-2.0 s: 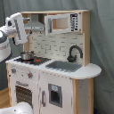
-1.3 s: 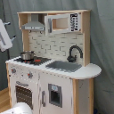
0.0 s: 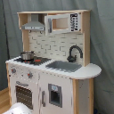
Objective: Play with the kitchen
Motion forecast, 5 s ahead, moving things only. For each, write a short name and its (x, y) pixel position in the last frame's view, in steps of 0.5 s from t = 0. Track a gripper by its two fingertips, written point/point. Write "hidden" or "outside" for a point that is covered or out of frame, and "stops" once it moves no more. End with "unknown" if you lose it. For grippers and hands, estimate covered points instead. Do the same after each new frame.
white robot gripper: outside outside outside (0, 60)/(3, 65) (0, 68)/(6, 71) (1, 73)/(9, 77) (3, 77)/(13, 82) (6, 78)/(15, 84) (8, 79)/(16, 87) (8, 79)/(16, 88) (9, 80)/(16, 90)

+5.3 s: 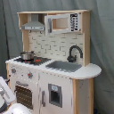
white robot gripper: (9, 80)/(16, 91) (11, 80)/(16, 91) (13, 80)/(18, 92) (17, 80)/(20, 92) (20, 80)/(22, 93) (22, 82)/(23, 94) (23, 82)/(24, 93) (25, 81)/(25, 92) (26, 80)/(25, 91) (25, 81)/(25, 90) (23, 85)/(23, 87)

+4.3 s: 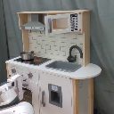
white oven door with window: (24, 99) (23, 100) (19, 100) (15, 101) (10, 102) (8, 101) stops
white robot gripper: (26, 80)/(25, 91) (24, 83)/(24, 88) (19, 85)/(20, 87) (14, 85)/(14, 88) (8, 86)/(8, 88) (5, 86)/(5, 89) (3, 83)/(3, 90) outside outside outside outside

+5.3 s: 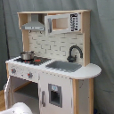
white robot gripper: outside outside outside outside outside outside outside outside outside (3, 64)/(4, 75) (6, 69)/(6, 79)

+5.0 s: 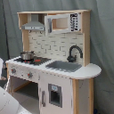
white oven door with window: (7, 101) hidden hidden hidden hidden hidden hidden (6, 101) (4, 100) (2, 99) (1, 99)
white robot gripper: (6, 69)/(6, 79) (10, 73)/(8, 82) (13, 77)/(11, 86) (14, 80)/(12, 88) (15, 82)/(12, 90) (15, 84)/(12, 92) (15, 86)/(11, 93) (13, 87)/(8, 93) (10, 87)/(4, 94) (7, 87)/(1, 92) (5, 86)/(0, 91)

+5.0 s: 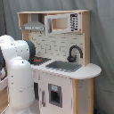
white robot gripper: (5, 86)/(0, 91) (5, 87)/(1, 92) (4, 88)/(3, 94) (6, 85)/(5, 93) (7, 80)/(7, 89) (8, 76)/(9, 85) (9, 73)/(11, 81) (10, 70)/(13, 78) (10, 69)/(14, 76) (11, 69)/(16, 76) (14, 71)/(19, 78)

